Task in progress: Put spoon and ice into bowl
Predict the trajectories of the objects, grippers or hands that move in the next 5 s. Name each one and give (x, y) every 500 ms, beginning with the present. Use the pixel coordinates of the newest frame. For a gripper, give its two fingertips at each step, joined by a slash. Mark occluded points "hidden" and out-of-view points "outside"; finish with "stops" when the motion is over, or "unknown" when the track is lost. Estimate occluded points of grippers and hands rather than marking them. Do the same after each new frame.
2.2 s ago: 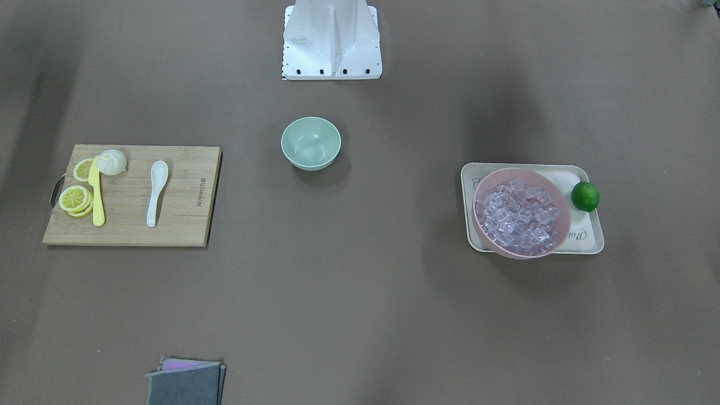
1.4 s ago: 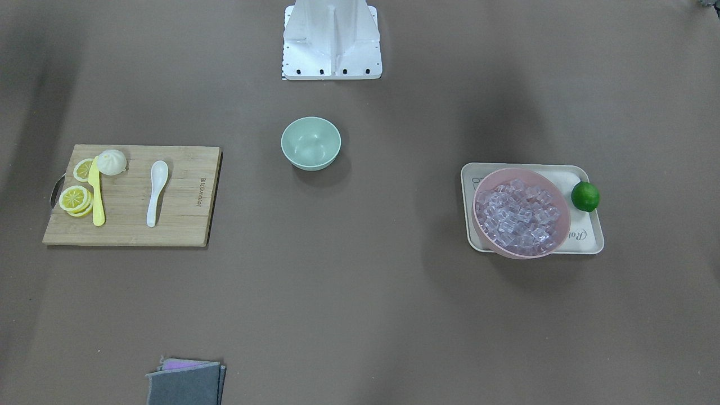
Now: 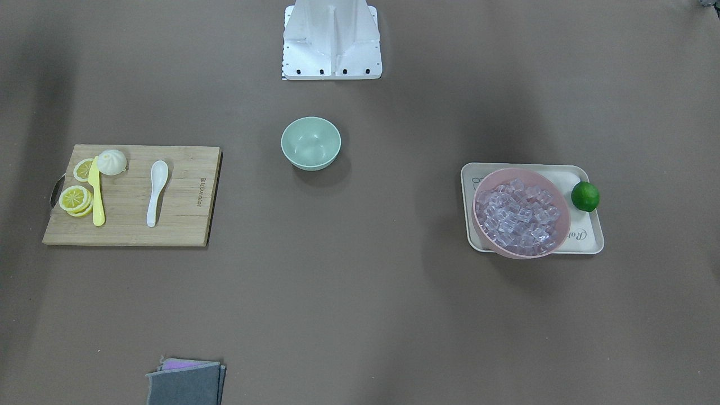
robot's left gripper: outside outside/(700, 175) (650, 202)/(607, 196) (586, 211)/(546, 213) (564, 219)/(527, 222) (548, 224)/(525, 225) (548, 225)/(526, 227) (548, 227)/(526, 227) (546, 227)/(527, 227) (550, 230)/(529, 230) (550, 234)/(529, 234)
robot's right gripper: outside outside outside outside (10, 154)/outside stops

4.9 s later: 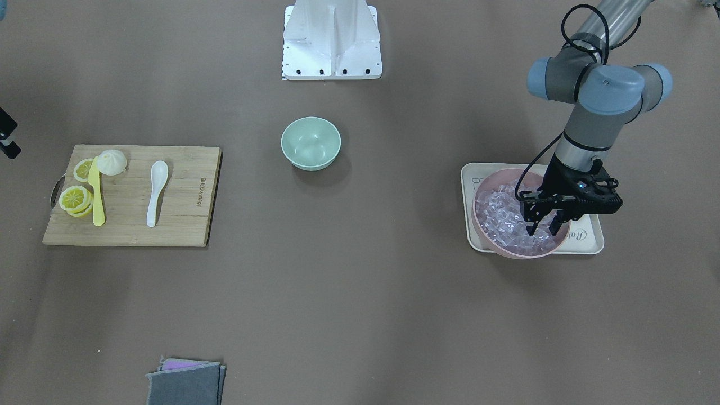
clear ice cube: (540, 237) (541, 238) (541, 238) (527, 223) (444, 186) (362, 150) (334, 144) (321, 147) (310, 148) stops
robot's left gripper: (551, 233)/(529, 233) (547, 238)/(528, 238) (545, 239)/(532, 239) (537, 227)/(524, 226) (448, 194)/(436, 193) (358, 150)/(347, 148) (326, 134)/(315, 132) (324, 134)/(311, 132) (344, 117)/(307, 109) (447, 137)/(401, 132) (647, 176)/(590, 167)
robot's right gripper: (14, 155)/outside (14, 155)/outside (14, 155)/outside (14, 155)/outside (16, 156)/outside (32, 167)/outside (52, 177)/(2, 173) (58, 178)/(7, 174) (74, 179)/(27, 174) (110, 184)/(67, 178) (164, 195)/(121, 192)

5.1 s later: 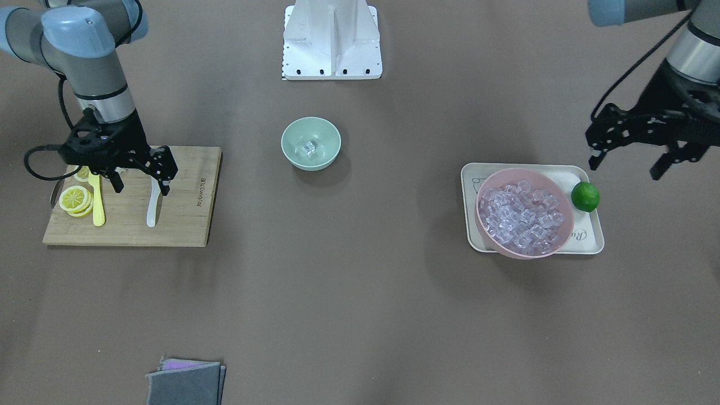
white spoon: (156, 190) (156, 190) (159, 190) (169, 190) (178, 189) (198, 183) (233, 166) (269, 148) (291, 142) (298, 148) (302, 152)
robot's left gripper: (660, 178)/(602, 168) (685, 182)/(626, 172) (686, 188)/(628, 178) (686, 189)/(627, 178) (685, 189)/(627, 178) (688, 191)/(630, 180) outside/(680, 191) outside/(704, 193) outside/(705, 193) outside/(704, 191) outside/(712, 177)
robot's right gripper: (170, 196)/(127, 195) (166, 206)/(127, 206) (165, 207)/(136, 206) (167, 206)/(146, 205) (164, 205)/(161, 204) (194, 200)/(191, 199) (224, 176)/(222, 175) (263, 155)/(262, 154) (285, 155)/(282, 154) (291, 155)/(267, 144) (276, 160)/(241, 145)

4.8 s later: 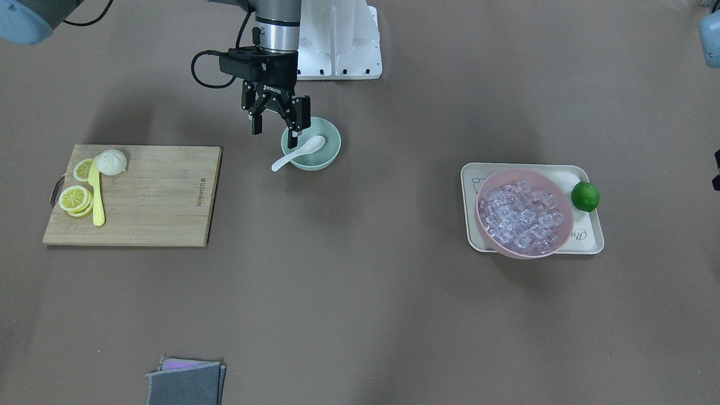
robot's left gripper: outside/(716, 187) outside/(711, 165) outside/(718, 148) outside outside outside outside stops
robot's right gripper: (289, 152)/(256, 139) (247, 174)/(206, 159) (158, 192)/(104, 181) (18, 187)/outside outside outside outside outside stops

